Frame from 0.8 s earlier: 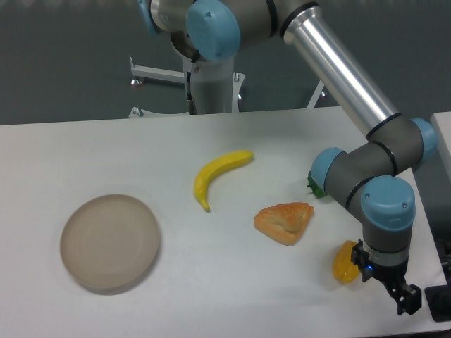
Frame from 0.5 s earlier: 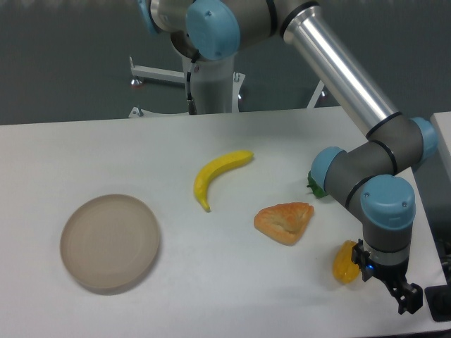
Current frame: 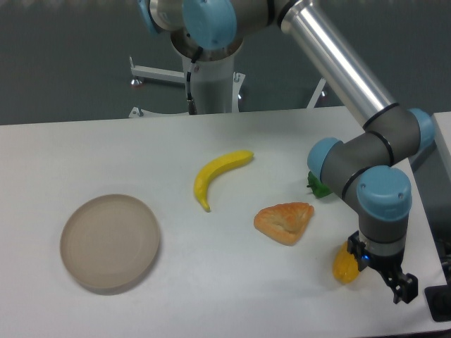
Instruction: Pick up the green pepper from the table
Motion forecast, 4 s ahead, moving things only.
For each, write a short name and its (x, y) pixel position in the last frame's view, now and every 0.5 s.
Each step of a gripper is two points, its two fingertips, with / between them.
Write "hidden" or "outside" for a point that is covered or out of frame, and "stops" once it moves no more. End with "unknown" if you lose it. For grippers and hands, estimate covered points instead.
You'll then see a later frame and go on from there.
green bell pepper: (328, 180) (328, 180) (328, 180) (328, 180) (328, 180) (327, 180) (327, 180) (330, 183) (341, 189)
gripper: (397, 300)/(364, 270) (389, 258)/(356, 229) (379, 216)/(351, 187) (368, 193)/(343, 166) (356, 190)/(332, 163) (349, 187)/(326, 161) (342, 192)/(319, 165) (340, 188)/(329, 176) (354, 191)/(344, 179)

